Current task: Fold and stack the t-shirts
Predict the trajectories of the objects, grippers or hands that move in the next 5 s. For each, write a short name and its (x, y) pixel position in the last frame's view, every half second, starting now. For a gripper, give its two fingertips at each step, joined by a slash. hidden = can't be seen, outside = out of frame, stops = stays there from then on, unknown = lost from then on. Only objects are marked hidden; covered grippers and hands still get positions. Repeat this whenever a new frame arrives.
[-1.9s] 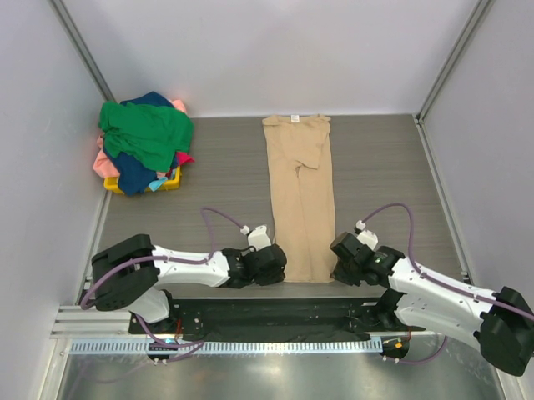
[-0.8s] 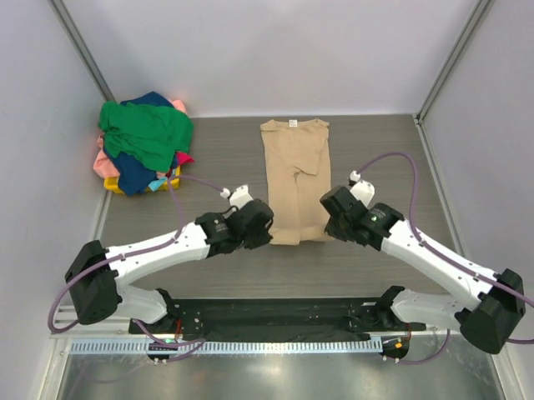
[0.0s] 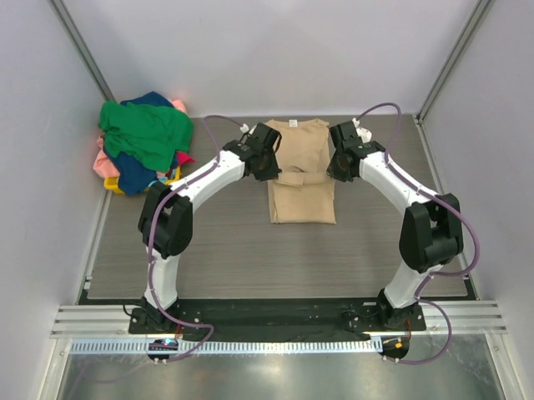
tan t-shirt: (300, 172) (300, 170) (299, 170) (299, 170) (299, 170) (298, 172) (297, 185) (294, 211) (293, 207) (290, 203) (289, 195)
robot's left gripper: (275, 176)/(275, 176) (270, 175)/(271, 175) (242, 180)/(257, 174) (260, 214)/(273, 209) (269, 215)/(279, 212) (277, 211)/(278, 211) (277, 231)/(277, 231) (271, 252)/(271, 251) (258, 212)/(258, 212) (251, 192)/(251, 191) (249, 179)/(252, 177)
robot's right gripper: (335, 176)/(336, 177) (329, 171)/(330, 171) (334, 160)/(357, 169) (330, 214)/(350, 223) (326, 216)/(339, 222) (332, 219)/(332, 219) (343, 213)/(343, 213) (349, 228)/(349, 228) (336, 193)/(336, 193) (324, 173)/(324, 174) (317, 162)/(319, 163)

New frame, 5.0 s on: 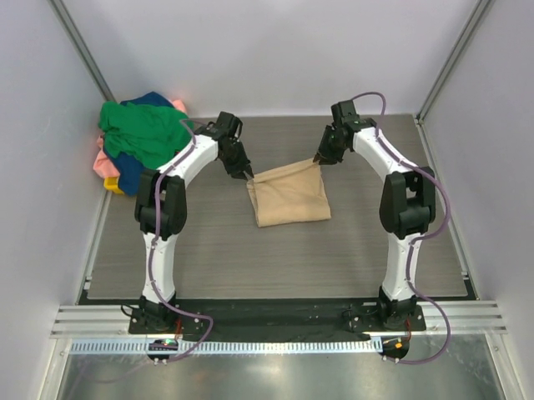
tan t-shirt: (289, 194) (289, 194) (289, 195) (289, 196) (289, 196) (291, 195) (302, 189) (340, 169) (391, 147) (396, 144) (396, 143)
robot's left gripper: (248, 178)/(252, 175) (241, 180)/(254, 175) (274, 221)/(283, 218) (255, 226)/(266, 222) (218, 216)/(239, 211) (180, 245)/(204, 239) (181, 245)/(204, 240) (180, 245)/(203, 240) (178, 245)/(202, 239) (177, 244)/(201, 238) (173, 244)/(197, 237)
robot's right gripper: (315, 160)/(321, 163) (315, 163)/(333, 170) (306, 206)/(319, 213) (314, 209)/(329, 217) (323, 191)/(346, 200) (316, 181)/(332, 187) (321, 181)/(321, 181) (376, 157)/(376, 157) (419, 132)/(419, 132) (413, 123)/(435, 125) (402, 63)/(432, 75)

